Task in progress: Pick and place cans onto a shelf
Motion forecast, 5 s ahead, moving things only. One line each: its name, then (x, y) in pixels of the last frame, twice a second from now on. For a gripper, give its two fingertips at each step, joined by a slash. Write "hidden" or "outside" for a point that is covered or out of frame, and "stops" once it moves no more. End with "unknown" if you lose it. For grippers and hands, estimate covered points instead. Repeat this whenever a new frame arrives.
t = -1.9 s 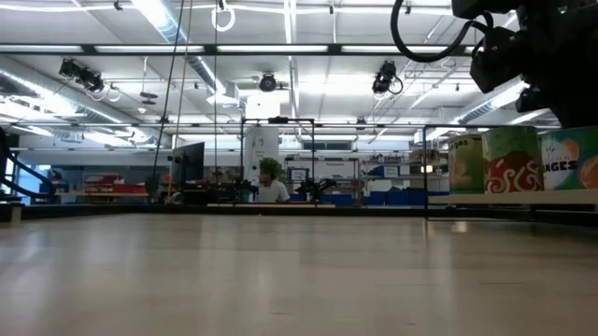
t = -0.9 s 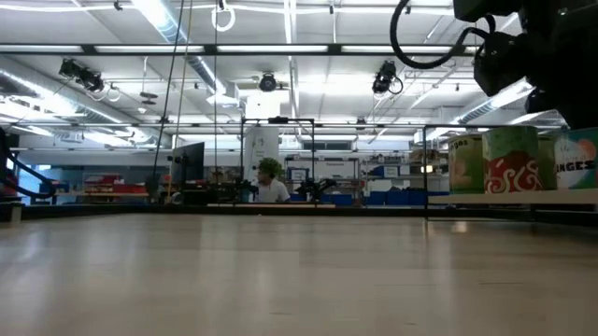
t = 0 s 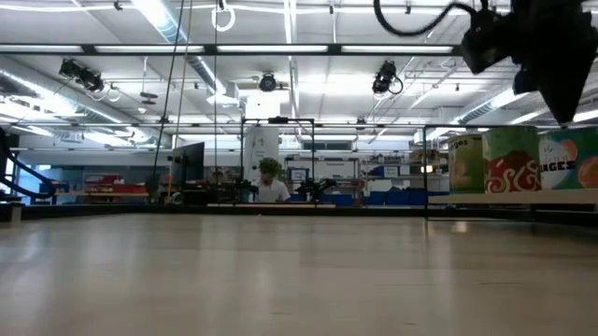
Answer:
robot's left gripper: outside outside outside outside outside outside outside outside outside (277, 39)/(278, 37) (247, 78)/(248, 78)
robot's right gripper: (570, 125)/(570, 125) outside outside outside outside outside outside outside outside outside outside

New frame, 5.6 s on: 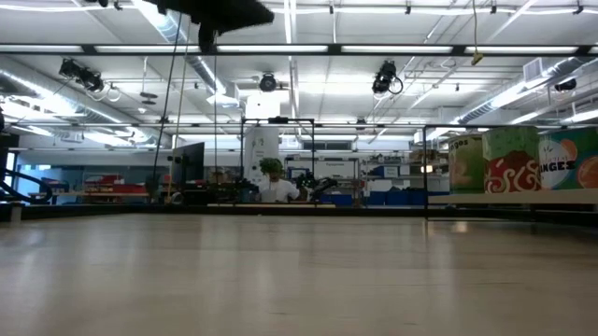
robot's left gripper: (274, 14)/(275, 12) (267, 38)/(268, 36) (192, 41)/(191, 39) (182, 54)/(182, 52) (167, 59)/(167, 57) (159, 76)/(158, 74) (159, 82)/(158, 81) stops
robot's right gripper: outside outside outside outside outside outside (466, 53)/(464, 56) (467, 86)/(465, 89) stops

